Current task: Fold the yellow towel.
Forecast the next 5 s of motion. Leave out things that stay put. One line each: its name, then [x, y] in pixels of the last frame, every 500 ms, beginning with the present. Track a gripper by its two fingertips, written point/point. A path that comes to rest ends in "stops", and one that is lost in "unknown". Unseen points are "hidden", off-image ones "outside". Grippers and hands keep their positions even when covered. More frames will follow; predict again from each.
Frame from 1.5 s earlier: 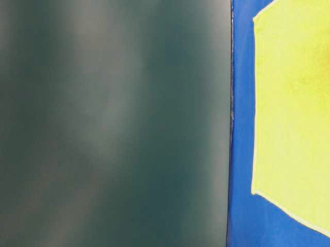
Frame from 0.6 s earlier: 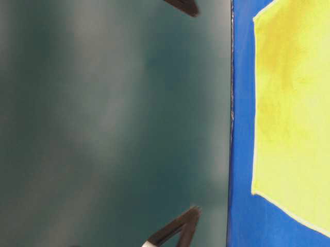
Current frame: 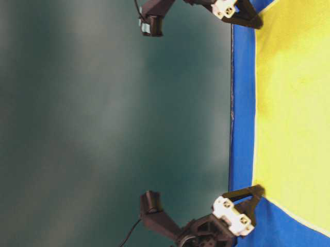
yellow towel: [295, 111] [290, 109] [285, 108] [287, 107] [304, 115] [312, 118] [312, 117] [312, 116] [312, 115] [312, 115] [309, 114]
left gripper: [263, 191]/[259, 186] [251, 191]/[247, 187] [238, 191]/[235, 188] [248, 196]/[244, 193] [302, 228]/[297, 225] [328, 241]/[324, 238] [322, 233]/[314, 229] [309, 222]/[294, 216] [309, 215]/[289, 211] [311, 214]/[296, 211] [298, 214]/[295, 210]
right gripper: [261, 24]/[258, 27] [250, 21]/[247, 25] [239, 19]/[236, 22] [236, 12]/[233, 16] outside outside outside outside outside outside outside

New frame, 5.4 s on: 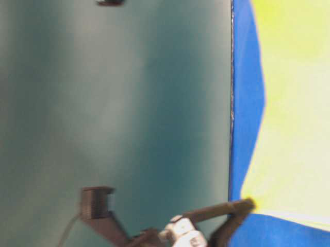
yellow towel: [292, 112] [237, 98] [228, 85] [237, 62] [243, 31] [259, 9] [285, 38] [292, 75] [293, 81] [293, 85] [293, 85]
left gripper: [254, 205]/[251, 201] [184, 194]/[180, 189] [172, 165]/[167, 160] [176, 85]/[169, 79] [178, 37]/[170, 30] outside [305, 43]/[299, 41] [324, 118]/[319, 112] [309, 138]/[289, 128] [264, 181]/[240, 161] [156, 225]/[150, 206]
right gripper: outside outside [172, 3]/[169, 6] [171, 50]/[168, 53] [170, 79]/[168, 81] outside [204, 69]/[201, 72] [212, 98]/[210, 102] [203, 97]/[201, 100] [183, 86]/[180, 88] [150, 39]/[146, 42]

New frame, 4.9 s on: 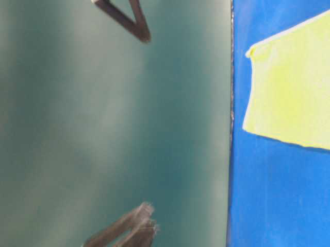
yellow towel: [293, 85] [293, 85] [293, 85] [293, 85] [293, 85] [294, 86] [290, 83] [284, 78] [282, 77] [289, 76] [299, 73]
left gripper: [156, 225]/[150, 206] outside [161, 220]/[155, 215] [211, 139]/[208, 136] [259, 128]/[255, 124] [259, 131]/[256, 128] [248, 129]/[245, 126] [235, 126]/[233, 123] [238, 133]/[235, 129] [264, 135]/[257, 131] [296, 135]/[282, 130]
right gripper: [150, 39]/[146, 42] outside [153, 1]/[150, 2] [214, 43]/[211, 46] [256, 55]/[253, 59] [262, 60]/[259, 64] [253, 55]/[251, 59] [240, 51]/[237, 55] [239, 43]/[236, 47] [264, 31]/[253, 37] [295, 20]/[276, 27]

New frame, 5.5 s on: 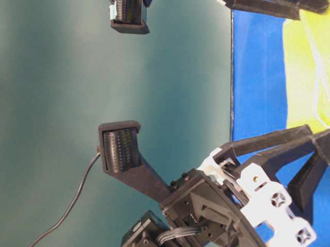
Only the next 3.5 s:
left gripper: [329, 135]/[309, 129] [298, 160]/[273, 152] [159, 239]/[154, 233] outside outside outside outside outside
right gripper: [327, 8]/[299, 16] [276, 3]/[262, 17] outside outside outside outside outside outside

